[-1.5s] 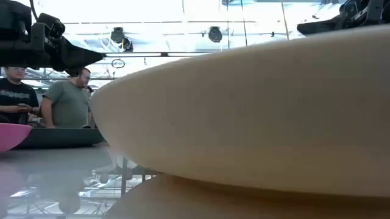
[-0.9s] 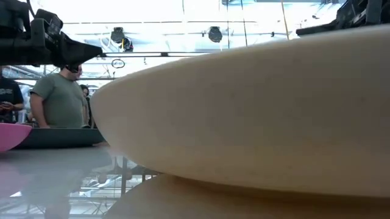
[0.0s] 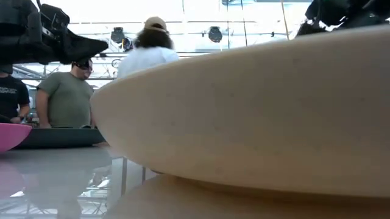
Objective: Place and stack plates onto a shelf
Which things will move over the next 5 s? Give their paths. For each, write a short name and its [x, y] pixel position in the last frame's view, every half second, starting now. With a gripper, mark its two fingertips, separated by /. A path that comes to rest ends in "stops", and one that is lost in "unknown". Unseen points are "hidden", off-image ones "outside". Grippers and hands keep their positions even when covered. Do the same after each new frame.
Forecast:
robot's left gripper: [109, 45]/[108, 44] [110, 43]/[109, 42] [110, 45]/[109, 44] [110, 50]/[109, 49] [110, 50]/[109, 49] [110, 50]/[109, 49] [111, 45]/[110, 44] [111, 40]/[110, 39] [111, 41]/[110, 39] [111, 41]/[110, 40] [117, 66]/[116, 65]
robot's right gripper: [295, 88]/[291, 92] [297, 127]/[295, 127] [299, 136]/[298, 136] [300, 136]/[299, 136] [300, 124]/[300, 124] [274, 61]/[274, 61] [241, 59]/[241, 59] [238, 76]/[238, 76] [243, 83]/[243, 83] [244, 78]/[246, 80] [254, 20]/[254, 25]

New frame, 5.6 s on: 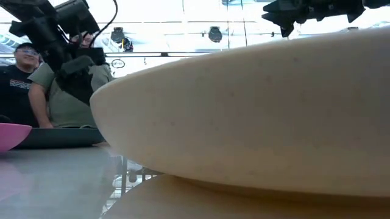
peach plate: [113, 140] [113, 140] [112, 140] [97, 122] [97, 85] [149, 51] [193, 41] hidden hidden hidden hidden
robot's left gripper: [98, 109]/[99, 109] [94, 126]/[98, 127] [92, 136]/[95, 138] [101, 122]/[101, 122] [109, 77]/[109, 77] [166, 26]/[166, 26] [214, 44]/[214, 44] [223, 61]/[223, 61] [226, 60]/[226, 60] [225, 59]/[226, 61] [216, 29]/[218, 29]
robot's right gripper: [263, 9]/[261, 15] [262, 9]/[260, 15] [262, 10]/[260, 16] [262, 10]/[260, 16] [263, 11]/[260, 17] [261, 13]/[260, 19] outside/[276, 1] outside/[280, 4] outside/[280, 4] outside/[280, 4] [281, 2]/[280, 7]

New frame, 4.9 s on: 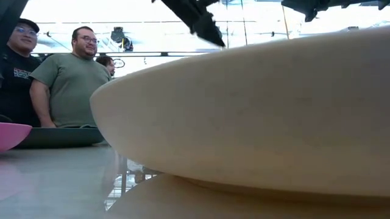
robot's left gripper: [220, 41]/[223, 42] [192, 6]/[195, 3] [159, 8]/outside [152, 16]/[153, 6] [152, 16]/[153, 7] [152, 19]/[153, 9] [152, 19]/[153, 9] [152, 22]/[153, 12] [152, 21]/[153, 12] [152, 18]/[153, 10] [152, 18]/[153, 10]
robot's right gripper: [281, 0]/[280, 5] [285, 18]/[283, 24] [284, 39]/[282, 43] [297, 74]/[295, 80] [298, 106]/[299, 108] [301, 134]/[303, 132] [306, 140]/[307, 140] [302, 128]/[302, 128] [286, 71]/[286, 71] [261, 29]/[261, 29] [228, 54]/[228, 54]

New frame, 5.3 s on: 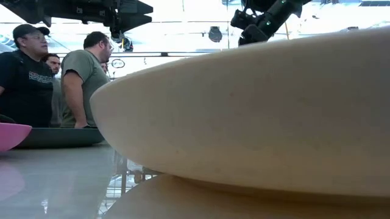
dark green plate: [56, 137] [56, 137] [56, 137] [56, 137] [56, 137] [56, 137] [56, 137] [59, 136] [83, 94] [144, 45] [198, 37]
robot's left gripper: [152, 18]/[153, 10] [152, 20]/[153, 11] [152, 26]/[153, 19] [136, 49]/[135, 40] [116, 90]/[118, 83] [98, 126]/[103, 124] [94, 120]/[100, 120] [85, 141]/[87, 142] [93, 88]/[93, 88] [157, 12]/[157, 12] [201, 27]/[201, 27]
robot's right gripper: [230, 64]/[230, 64] [233, 66]/[233, 66] [243, 38]/[242, 41] outside outside/[265, 2] outside outside outside [275, 3]/[270, 9] outside outside

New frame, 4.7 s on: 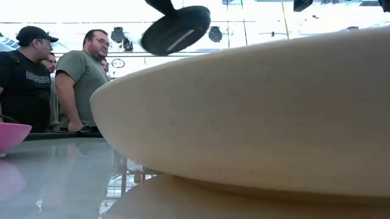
dark green plate: [175, 31] [213, 42] [224, 49] [227, 51] hidden hidden hidden hidden hidden hidden hidden
robot's left gripper: [179, 22]/[179, 22] [214, 35]/[214, 35] [220, 53]/[220, 53] [221, 49]/[222, 50] [219, 43]/[222, 45] outside outside [137, 7]/outside [137, 10]/[136, 3] [136, 13]/[136, 6] [136, 15]/[135, 7]
robot's right gripper: outside outside outside outside outside outside/[282, 0] [286, 1]/[280, 8] [358, 57]/[343, 67] outside/[374, 108] outside outside

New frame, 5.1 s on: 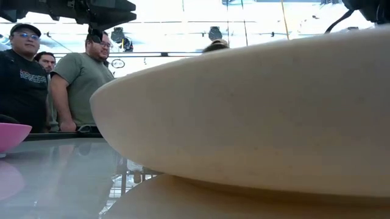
purple plate: hidden [348, 16] [254, 6] [181, 22] [172, 53] [170, 58] [163, 67] hidden hidden hidden hidden
robot's left gripper: [136, 15]/[135, 7] [137, 7]/[136, 1] [138, 1]/outside [129, 2]/outside [123, 6]/[123, 1] [125, 13]/[126, 9] [125, 13]/[126, 9] [125, 13]/[126, 10] [125, 18]/[127, 14] [137, 22]/[138, 19] [168, 31]/[170, 28]
robot's right gripper: outside [336, 37]/[336, 38] outside [201, 32]/[201, 32] [194, 59]/[194, 59] [193, 63]/[193, 63] [188, 74]/[189, 74] [188, 71]/[189, 72] [203, 20]/[203, 24] outside outside

